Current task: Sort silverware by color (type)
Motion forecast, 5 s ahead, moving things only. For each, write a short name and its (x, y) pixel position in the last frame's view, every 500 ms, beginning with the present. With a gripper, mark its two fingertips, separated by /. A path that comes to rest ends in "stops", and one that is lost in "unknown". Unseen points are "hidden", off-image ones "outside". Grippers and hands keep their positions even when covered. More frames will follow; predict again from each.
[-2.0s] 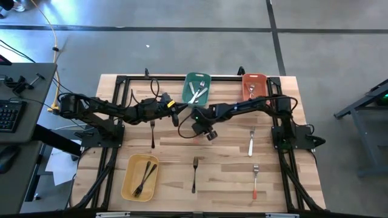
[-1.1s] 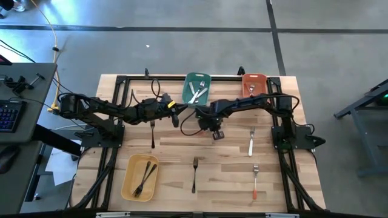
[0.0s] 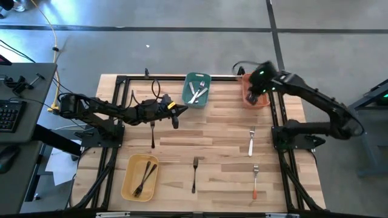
black fork: (153, 134) (153, 134) (153, 134) (153, 134) (153, 134) (153, 134) (153, 134) (154, 133) (155, 133) (152, 144) (146, 163)
robot's left gripper: (188, 107)/(188, 107) (189, 111)/(189, 111) (189, 112)/(189, 112) (190, 115)/(190, 115) (184, 121)/(184, 121) (161, 126)/(163, 127) (153, 128)/(157, 130) (153, 129)/(157, 131) (156, 131)/(156, 131) (164, 130)/(164, 130) (151, 160)/(151, 160)
robot's right gripper: (248, 90)/(248, 90) (255, 86)/(255, 86) (252, 90)/(252, 90) (252, 87)/(254, 86) (246, 74)/(246, 73) (234, 95)/(234, 95) stops

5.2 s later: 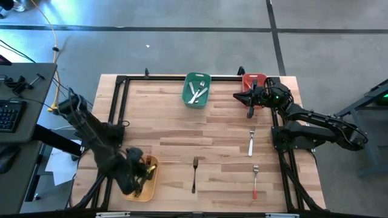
robot's left gripper: (147, 169)/(147, 169) (144, 171)/(144, 171) (143, 173)/(145, 174) (160, 159)/(160, 159) (189, 155)/(189, 155) (203, 140)/(203, 140) (203, 139)/(203, 139) (203, 141)/(203, 141) (203, 145)/(203, 145) stops
robot's right gripper: (233, 95)/(233, 95) (233, 98)/(233, 98) (233, 100)/(233, 99) (229, 112)/(230, 108) (230, 124)/(230, 120) (244, 137)/(245, 137) (258, 158)/(259, 157) (258, 174)/(263, 170) (251, 175)/(256, 170) (248, 174)/(249, 171) (245, 174)/(246, 171)

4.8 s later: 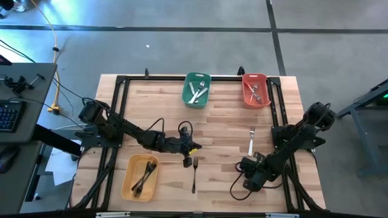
red-handled fork: hidden hidden (250, 159) (252, 114) (254, 100) (256, 92) stops
robot's right gripper: (245, 175)/(246, 172) (245, 173)/(245, 171) (239, 164)/(239, 164) (244, 119)/(244, 119) (253, 89)/(253, 89) (258, 88)/(258, 88) (256, 85)/(258, 83) (239, 82)/(240, 82) (243, 105)/(243, 105) (244, 122)/(245, 121) (250, 134)/(254, 132)

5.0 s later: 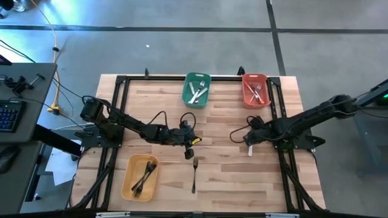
white-handled fork: (251, 141) (250, 141) (242, 137) (230, 126) (214, 105) (201, 89) (200, 92) stops
robot's left gripper: (202, 140)/(202, 140) (201, 143)/(201, 143) (198, 142)/(198, 142) (196, 142)/(196, 142) (196, 143)/(196, 143) (195, 144)/(195, 144) (195, 144)/(195, 144) (195, 145)/(195, 145) (198, 145)/(198, 145) (197, 151)/(198, 153) (194, 152)/(196, 156)
robot's right gripper: (250, 134)/(254, 132) (248, 137)/(251, 135) (236, 136)/(236, 136) (225, 124)/(225, 124) (211, 92)/(211, 92) (196, 83)/(196, 83) (195, 86)/(198, 84) (202, 91)/(203, 90) (220, 109)/(220, 109) (224, 113)/(224, 113) (224, 113)/(224, 113)

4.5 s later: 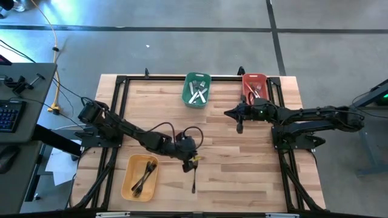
black fork: (195, 174) (195, 174) (195, 174) (195, 174) (195, 174) (195, 174) (195, 174) (194, 174) (188, 171) (183, 168) (182, 167)
robot's left gripper: (197, 151)/(198, 153) (194, 152)/(196, 156) (194, 152)/(196, 156) (193, 154)/(196, 158) (196, 167)/(198, 173) (196, 168)/(199, 174) (194, 166)/(197, 171) (191, 167)/(195, 172) (186, 167)/(187, 169) (184, 168)/(185, 168) (187, 163)/(187, 163)

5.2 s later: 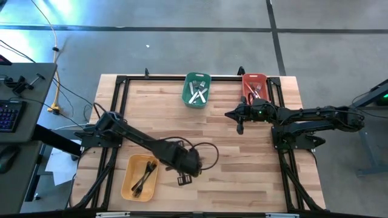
black fork: (182, 167) (159, 179) (141, 182) hidden hidden (141, 179) stops
robot's left gripper: (187, 164)/(187, 164) (159, 176)/(159, 176) (144, 181)/(145, 181) (142, 174)/(143, 174) (141, 174)/(142, 176) (145, 180)/(146, 182) (173, 167)/(173, 167) (195, 149)/(195, 149) (188, 139)/(188, 139) (176, 132)/(176, 132) (166, 131)/(166, 131)
robot's right gripper: (225, 115)/(225, 115) (225, 115)/(225, 115) (225, 116)/(225, 116) (225, 120)/(225, 120) (225, 121)/(225, 121) (225, 121)/(225, 121) (223, 120)/(223, 120) (230, 121)/(230, 120) (234, 120)/(234, 120) (240, 116)/(240, 116) (244, 114)/(245, 114)

